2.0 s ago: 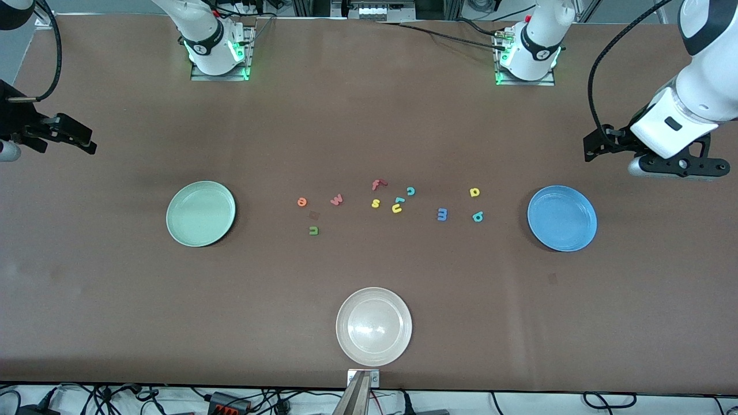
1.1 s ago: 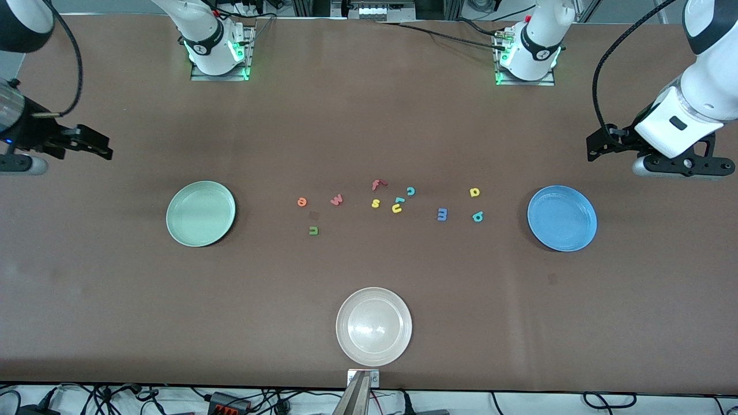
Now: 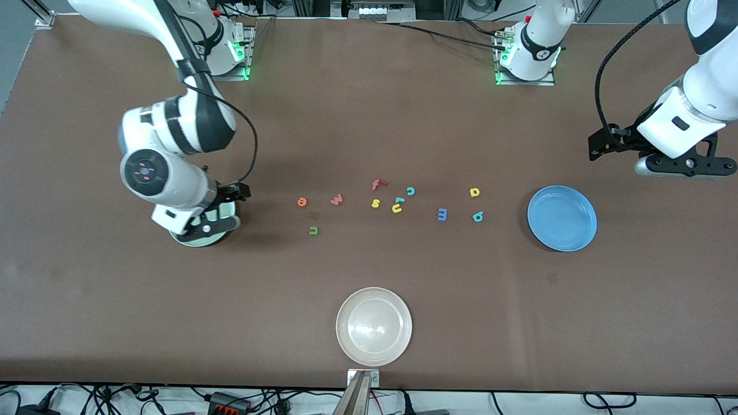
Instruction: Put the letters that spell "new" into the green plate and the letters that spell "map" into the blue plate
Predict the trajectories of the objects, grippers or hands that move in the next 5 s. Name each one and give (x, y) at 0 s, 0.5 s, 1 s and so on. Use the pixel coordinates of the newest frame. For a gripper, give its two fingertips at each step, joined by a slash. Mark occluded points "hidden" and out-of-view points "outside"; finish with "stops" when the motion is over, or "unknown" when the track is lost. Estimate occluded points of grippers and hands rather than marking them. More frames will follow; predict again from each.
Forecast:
robot's left gripper: (592, 157)/(637, 159) (578, 153)/(623, 157) (521, 186)/(558, 193) (466, 216)/(497, 224) (429, 209)/(459, 214) (431, 208)/(447, 211) (441, 210)/(450, 212) (525, 216)/(535, 218) (561, 221)/(570, 224) (550, 219)/(565, 224) (527, 216)/(558, 229)
robot's right gripper: (210, 206)/(243, 197) (246, 203)/(277, 198) (280, 198)/(306, 200) (288, 198)/(308, 201) (291, 199)/(309, 203) (296, 199)/(312, 201) (297, 199)/(311, 201) (299, 199)/(309, 201) (295, 206)/(303, 208) (225, 211)/(234, 212) (197, 204)/(206, 205)

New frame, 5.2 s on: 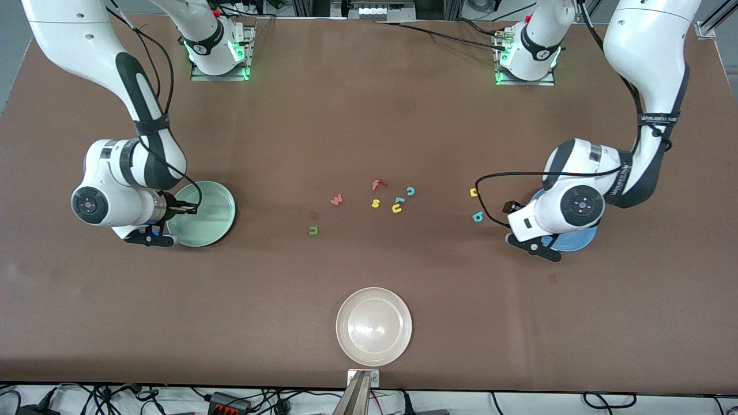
robot's left gripper: (511, 213)/(542, 225) (477, 214)/(507, 224) (464, 213)/(493, 223) (464, 209)/(493, 218) (464, 209)/(487, 216) (476, 216)/(480, 217) (480, 221)/(486, 222) (471, 228)/(495, 236) (473, 233)/(494, 243) (476, 238)/(493, 246) (482, 242)/(490, 245)
robot's right gripper: (189, 203)/(198, 205) (188, 209)/(202, 211) (204, 221)/(234, 219) (260, 222)/(288, 223) (300, 231)/(321, 233) (308, 234)/(327, 236) (311, 234)/(326, 235) (315, 234)/(320, 235) (315, 234)/(319, 234) (305, 222)/(324, 224) (306, 208)/(326, 209)

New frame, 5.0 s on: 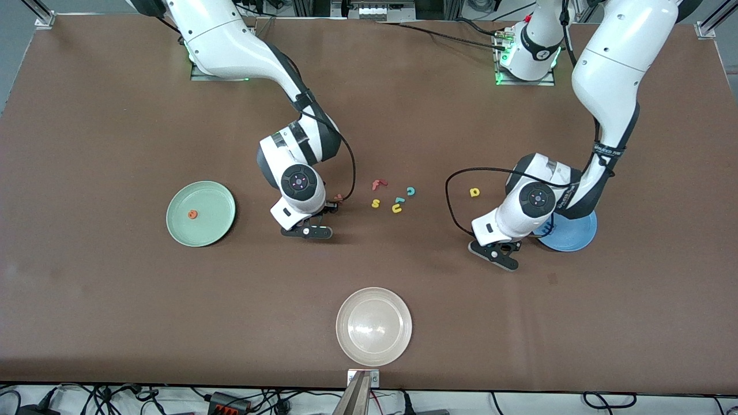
robot's left gripper: (482, 241)/(490, 245) (530, 215)/(539, 219) (539, 201)/(548, 204) (520, 195)/(547, 203) (458, 177)/(488, 182) (457, 181)/(485, 184) (460, 185)/(489, 188) (459, 186)/(487, 189) (467, 189)/(478, 190) (468, 190)/(477, 191) (503, 199)/(513, 201)
robot's right gripper: (306, 208)/(326, 210) (305, 207)/(324, 209) (307, 207)/(324, 208) (309, 206)/(324, 208) (313, 207)/(320, 207) (290, 209)/(298, 210) (218, 212)/(226, 212) (208, 207)/(216, 207) (206, 209)/(226, 209) (272, 209)/(299, 206) (305, 199)/(325, 206)

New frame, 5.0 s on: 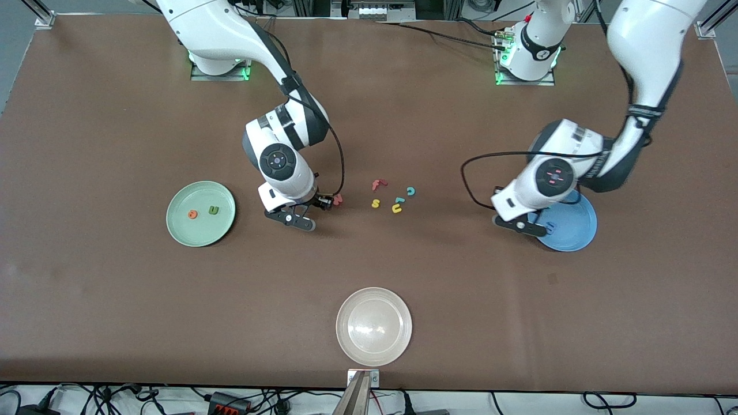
robot's left gripper: (508, 201)/(518, 203) (562, 213)/(575, 218) (554, 213)/(585, 227) (571, 204)/(608, 221) (570, 186)/(612, 204) (596, 181)/(642, 190) (593, 165)/(638, 169) stops
robot's right gripper: (305, 199)/(325, 206) (329, 193)/(345, 205) (329, 194)/(344, 205) (330, 194)/(343, 205) (331, 196)/(344, 206) (333, 197)/(345, 206) (337, 201)/(343, 206) (263, 210)/(271, 213) (203, 205)/(211, 207) (201, 197)/(209, 198) (202, 197)/(211, 198)

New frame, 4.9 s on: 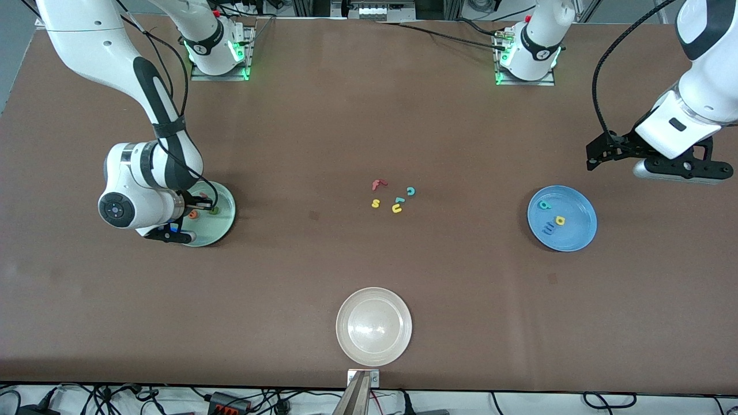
robot's right gripper: (202, 197)/(210, 198) (184, 200)/(211, 204) (132, 201)/(166, 207) (62, 188)/(99, 198) outside/(34, 178) outside/(43, 170) (12, 150)/(56, 154) (15, 135)/(58, 141) (18, 135)/(60, 140) stops

